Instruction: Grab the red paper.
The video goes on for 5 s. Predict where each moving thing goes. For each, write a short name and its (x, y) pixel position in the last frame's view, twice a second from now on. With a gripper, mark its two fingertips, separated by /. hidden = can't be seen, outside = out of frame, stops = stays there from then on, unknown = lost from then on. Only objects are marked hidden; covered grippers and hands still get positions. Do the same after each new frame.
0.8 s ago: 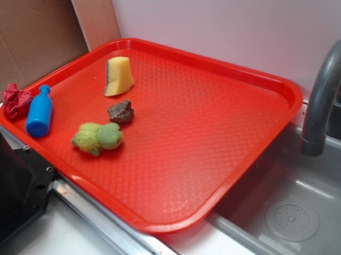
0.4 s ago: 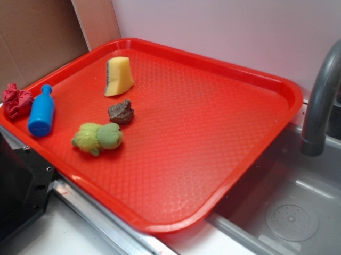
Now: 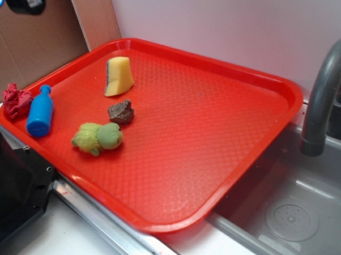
crumpled red paper: (17, 101) (17, 101) (17, 101) (17, 101) (17, 101) (17, 101) (17, 101) (19, 100) (22, 99) (26, 100) (30, 104)
blue plastic bottle: (40, 113) (41, 112) (41, 112) (41, 112) (41, 112) (41, 112) (41, 112) (41, 112) (41, 112) (49, 112) (62, 111)
robot's right gripper: (3, 9)/(37, 13) (23, 29)/(32, 40) (2, 38)/outside (31, 56)/(12, 79) (24, 55)/(7, 79) (24, 55)/(7, 79) (25, 69)/(8, 93) (32, 86)/(15, 107) (37, 90)/(21, 110) (42, 95)/(29, 110) (47, 95)/(39, 104)

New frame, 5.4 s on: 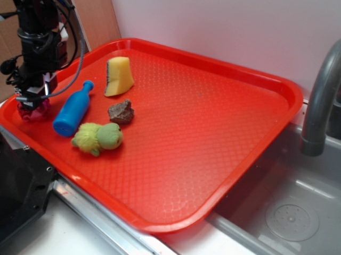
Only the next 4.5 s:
crumpled red paper: (34, 106) (27, 107) (21, 107) (19, 107) (19, 106) (22, 104) (28, 101) (37, 101) (49, 82) (65, 36)
robot's right gripper: (47, 97)/(41, 104) (44, 99)/(28, 117) (37, 97)/(20, 116) (21, 90)/(6, 109) (11, 88)/outside (33, 98)/(22, 118) (40, 103)/(31, 118) (51, 103)/(42, 116) (61, 75)/(52, 89) (71, 15)/(73, 23)

